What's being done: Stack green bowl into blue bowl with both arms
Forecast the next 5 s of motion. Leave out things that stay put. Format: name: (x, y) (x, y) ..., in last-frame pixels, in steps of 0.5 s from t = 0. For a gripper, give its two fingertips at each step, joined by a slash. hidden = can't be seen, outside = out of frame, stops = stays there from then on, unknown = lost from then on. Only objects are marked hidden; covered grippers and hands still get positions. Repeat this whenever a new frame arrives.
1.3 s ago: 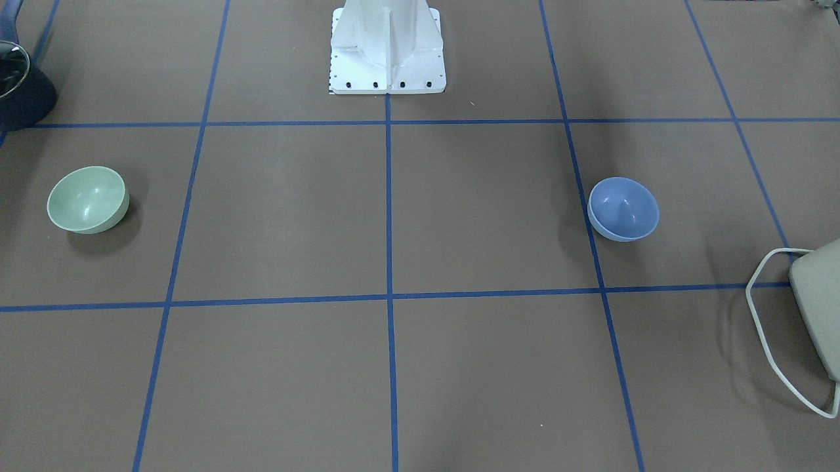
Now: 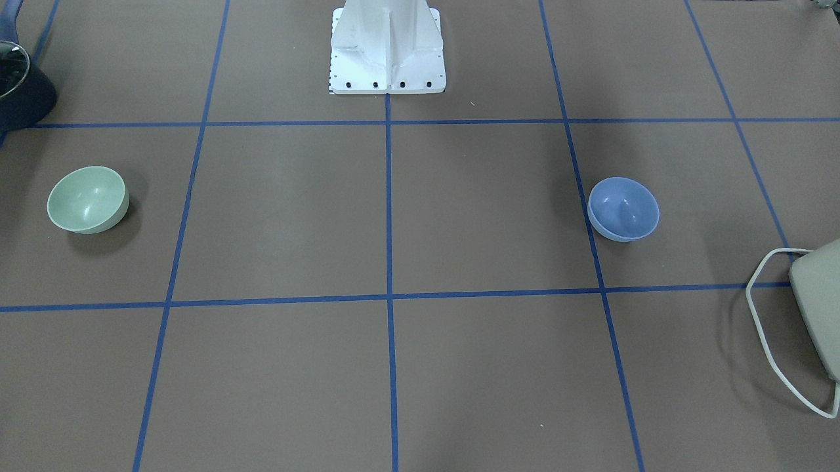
blue bowl: (622, 210) (622, 210) (622, 210) (621, 210) (601, 209) (580, 209) (532, 209) (435, 211) (385, 212) stops
robot's left gripper: outside outside/(838, 180) (762, 215)/(712, 195) (699, 226)/(654, 218) (664, 225)/(633, 218) (629, 218)/(626, 218) (524, 216)/(522, 215) (435, 213)/(433, 213) (418, 223)/(416, 223) (421, 222)/(409, 219) (468, 218)/(423, 204)

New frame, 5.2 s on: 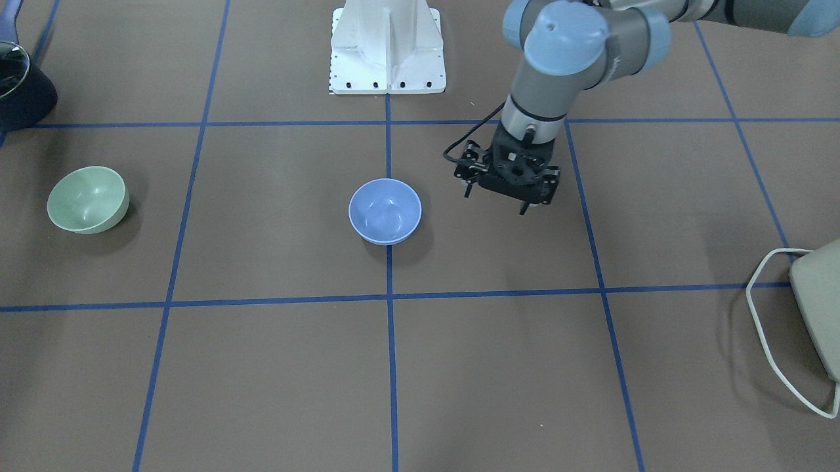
green bowl: (88, 201) (88, 201) (88, 201) (88, 201) (88, 201) (93, 203) (104, 210) (117, 216) (209, 212) (304, 204) (359, 194)
robot's left gripper: (527, 211)/(477, 194) (750, 219)/(689, 193) outside outside outside outside outside outside outside stops
robot's right gripper: outside outside (19, 215)/outside (51, 212)/outside (71, 203)/(20, 213) (66, 207)/(32, 215) (55, 212)/(53, 213) (79, 225)/(77, 226) (152, 250)/(150, 250) (265, 209)/(263, 209) (350, 189)/(347, 189)

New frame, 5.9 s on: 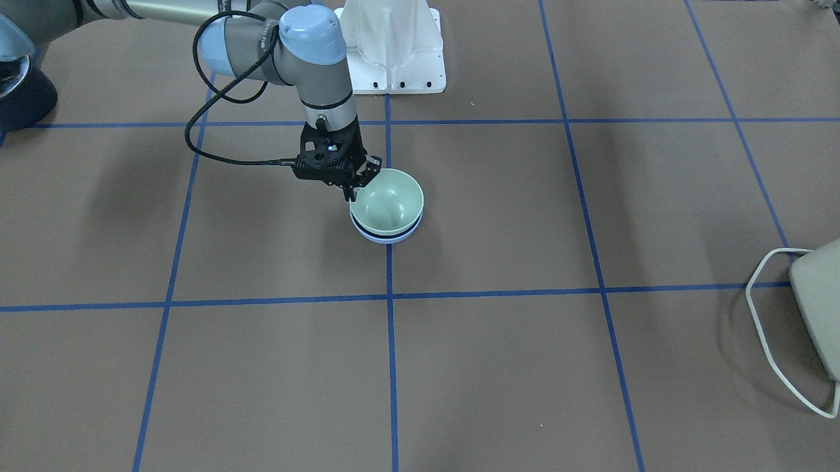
robot's right gripper: (353, 202)/(351, 202) (354, 202)/(352, 202) (353, 203)/(351, 203) (353, 204)/(350, 204) (363, 205)/(337, 203) (315, 234)/(264, 232) (153, 268)/(92, 274) outside outside outside outside

